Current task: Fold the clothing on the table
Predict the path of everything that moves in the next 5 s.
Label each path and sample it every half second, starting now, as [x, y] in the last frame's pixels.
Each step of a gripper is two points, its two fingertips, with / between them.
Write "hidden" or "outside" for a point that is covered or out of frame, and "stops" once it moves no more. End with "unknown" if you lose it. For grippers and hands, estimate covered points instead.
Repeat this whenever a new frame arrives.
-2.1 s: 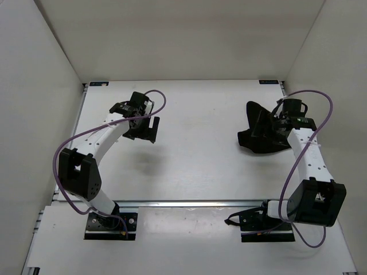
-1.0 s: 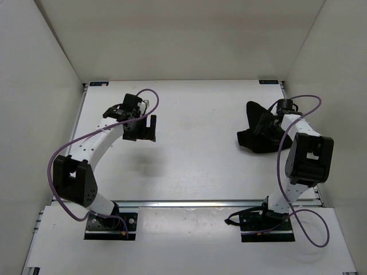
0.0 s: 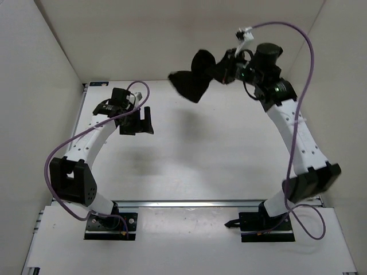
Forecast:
black cloth garment: [194, 77] [200, 151] [209, 166] [211, 164] [211, 164] [211, 164] [211, 164] [205, 157] [201, 144] [206, 139] [208, 132]
robot's left gripper: [135, 133]/[153, 132] [139, 145]/[157, 144] [159, 152]/[175, 152] [170, 149]/[185, 150] [174, 151]/[188, 152] [171, 151]/[186, 151] [172, 152]/[186, 152] [171, 152]/[185, 152] [145, 133]/[160, 129] [147, 130]/[162, 127] [148, 130]/[162, 126]
robot's right gripper: [208, 71]/[208, 71] [224, 165]/[224, 165] [235, 148]/[238, 149] [238, 150]/[254, 155] [238, 139]/[252, 144] [233, 139]/[239, 140] [236, 141]/[242, 142] [227, 134]/[227, 134] [184, 91]/[184, 91] [232, 142]/[232, 142] [209, 66]/[209, 66]

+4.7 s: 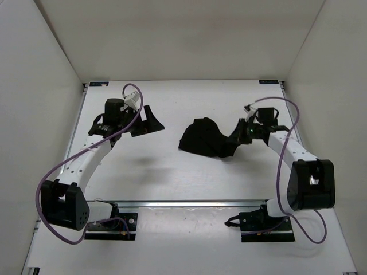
black cloth garment: [206, 140] [209, 126] [214, 135] [210, 150] [206, 152] [206, 152] [206, 152] [206, 152] [205, 151] [200, 129] [194, 84]
robot's left gripper: [149, 130]/[164, 127] [147, 128]/[161, 125] [151, 124]/[166, 121] [162, 132]/[176, 130] [157, 153]/[171, 150] [167, 162]/[179, 159] [176, 163]/[187, 161] [179, 166]/[188, 164] [181, 167]/[185, 166] [172, 165]/[172, 165] [153, 56]/[153, 56]
robot's right gripper: [226, 140]/[226, 140] [233, 62]/[233, 62] [218, 154]/[218, 154] [191, 157]/[191, 157] [186, 166]/[194, 162] [227, 162]/[239, 168] [228, 171]/[239, 177] [229, 171]/[233, 173] [229, 166]/[229, 166] [228, 152]/[228, 152] [241, 59]/[241, 59]

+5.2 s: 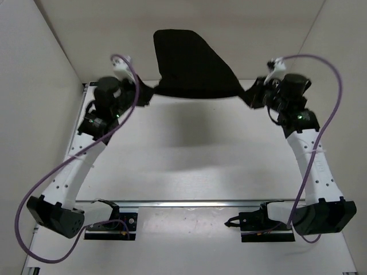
black cloth garment: [192, 69] [191, 155] [192, 148] [193, 83] [193, 122] [191, 159] [187, 167] stops
robot's left gripper: [154, 89]/[154, 89] [153, 170]/[153, 170] [159, 139]/[159, 139] [156, 64]/[156, 64] [161, 141]/[161, 141] [153, 159]/[153, 159] [153, 144]/[166, 143] [157, 130]/[157, 130] [166, 159]/[166, 159] [173, 140]/[173, 140] [155, 131]/[168, 127]
robot's right gripper: [240, 96]/[240, 96] [222, 170]/[222, 170] [223, 146]/[223, 146] [231, 65]/[231, 65] [229, 143]/[229, 143] [222, 165]/[222, 165] [219, 159]/[225, 161] [216, 152]/[216, 152] [205, 159]/[205, 159] [205, 147]/[205, 147] [210, 132]/[221, 133]

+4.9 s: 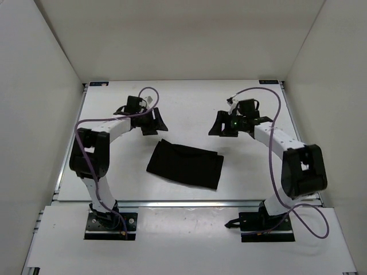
black cloth garment: [186, 165] [186, 165] [186, 165] [186, 164] [191, 153] [192, 148] [188, 151] stops
robot's left gripper: [158, 132]/[168, 128] [160, 148]/[163, 148] [155, 163]/[155, 163] [154, 165]/[154, 165] [171, 163]/[171, 163] [184, 162]/[184, 162] [183, 161]/[183, 161] [176, 154]/[176, 154] [170, 143]/[170, 143] [173, 143]/[173, 143] [169, 136]/[169, 136]
robot's right gripper: [209, 134]/[218, 135] [211, 166]/[226, 168] [210, 169]/[222, 171] [211, 169]/[212, 169] [215, 142]/[215, 142] [193, 144]/[193, 144] [182, 150]/[183, 150] [183, 125]/[191, 125] [195, 155]/[195, 155] [177, 161]/[177, 161] [180, 156]/[181, 156]

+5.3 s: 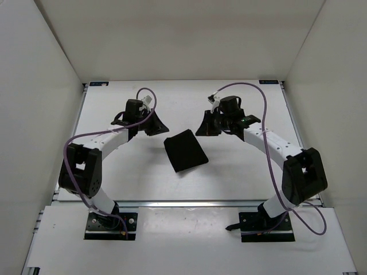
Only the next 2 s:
robot's left gripper: [169, 130]/[169, 129] [179, 153]/[179, 153] [166, 144]/[177, 140] [138, 130]/[156, 129] [125, 144]/[144, 144]
robot's right gripper: [196, 135]/[196, 135] [201, 152]/[201, 152] [199, 139]/[205, 139] [211, 118]/[225, 116] [215, 129]/[227, 128]

